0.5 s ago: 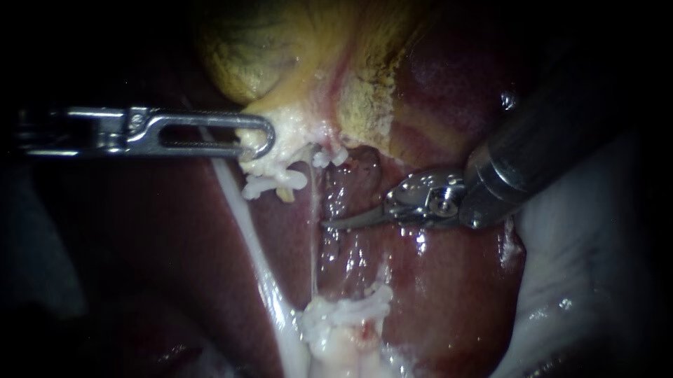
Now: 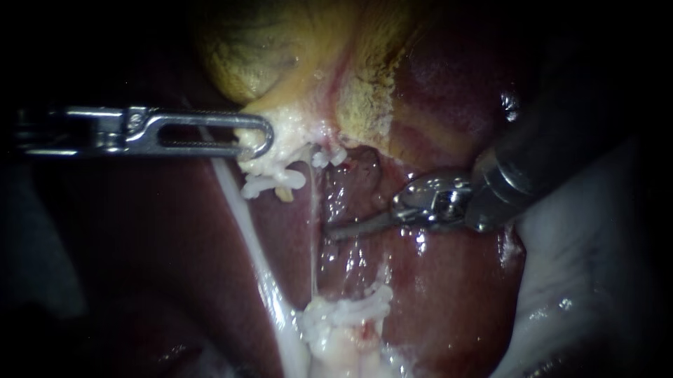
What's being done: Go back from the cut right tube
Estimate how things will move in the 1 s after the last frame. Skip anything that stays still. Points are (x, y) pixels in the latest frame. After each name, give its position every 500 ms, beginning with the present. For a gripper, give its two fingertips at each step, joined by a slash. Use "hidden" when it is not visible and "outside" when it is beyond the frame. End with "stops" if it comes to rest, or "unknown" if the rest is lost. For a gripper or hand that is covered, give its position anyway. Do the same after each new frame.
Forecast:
right gripper: (325, 232)/(326, 236) (335, 219)/(344, 264) (395, 172)/(403, 227)

